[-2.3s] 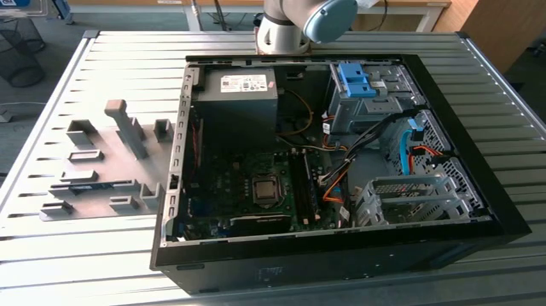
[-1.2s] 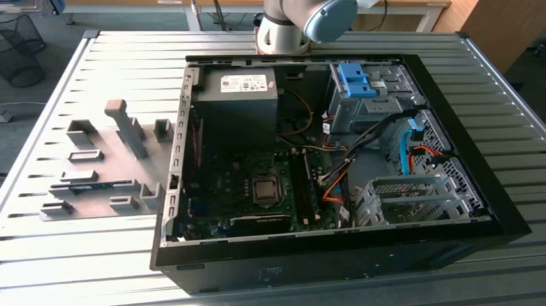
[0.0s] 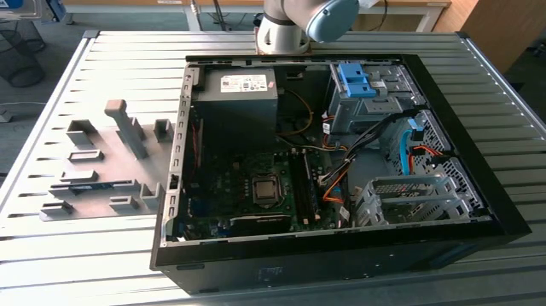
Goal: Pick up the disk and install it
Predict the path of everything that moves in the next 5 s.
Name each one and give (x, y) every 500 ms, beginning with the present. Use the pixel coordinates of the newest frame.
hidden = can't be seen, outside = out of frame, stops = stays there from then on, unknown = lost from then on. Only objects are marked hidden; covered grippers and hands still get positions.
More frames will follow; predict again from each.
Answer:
hard disk in blue caddy: (22, 8) (23, 8) (24, 8) (25, 9) (26, 9) (27, 9) (28, 9) (30, 9) (31, 9) stops

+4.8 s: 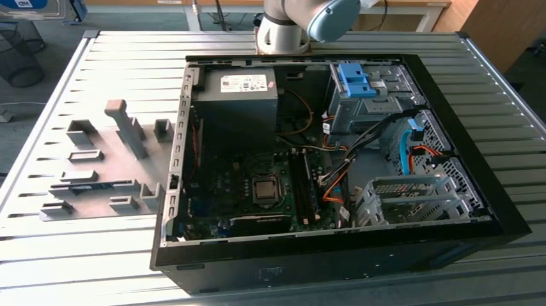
hard disk in blue caddy: (34, 9) (35, 9) (37, 9) (39, 9) (41, 9) (43, 9) (47, 9) (50, 9) (54, 9) (57, 9) (60, 9)

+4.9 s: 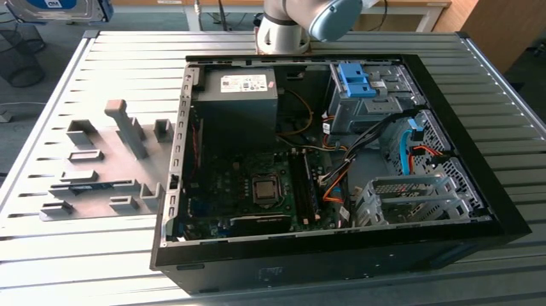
hard disk in blue caddy: (59, 9) (62, 9) (66, 9) (70, 9) (75, 9) (79, 9) (84, 9) (87, 9) (91, 9) (96, 9) (100, 9)

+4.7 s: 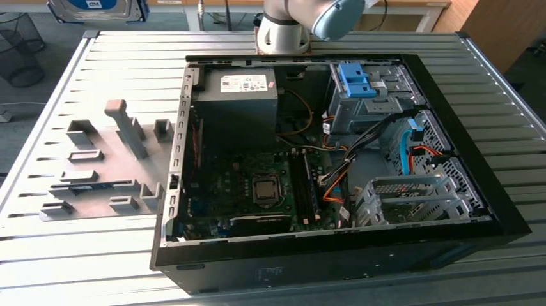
hard disk in blue caddy: (97, 9) (102, 9) (107, 9) (113, 9) (118, 9) (123, 9) (128, 9) (133, 9) (138, 9) (143, 9) (147, 9)

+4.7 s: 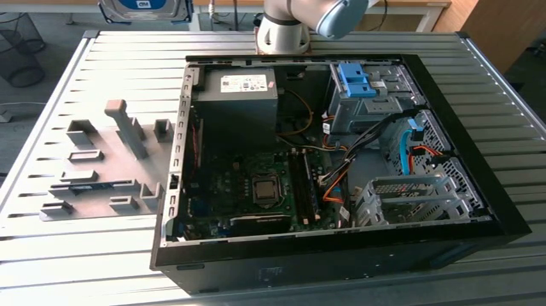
hard disk in blue caddy: (145, 9) (149, 9) (153, 9) (157, 9) (161, 9) (165, 9) (170, 9) (175, 9) (181, 9) (185, 9) (190, 9)

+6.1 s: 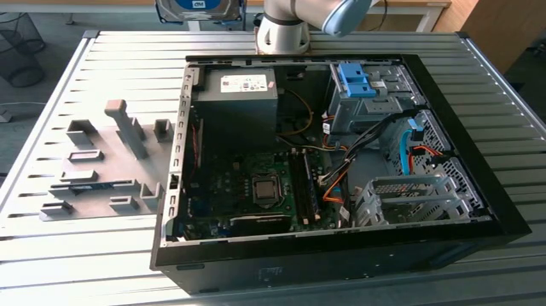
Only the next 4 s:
hard disk in blue caddy: (200, 9) (204, 9) (208, 9) (213, 9) (218, 9) (223, 9) (229, 9) (234, 9) (240, 9)

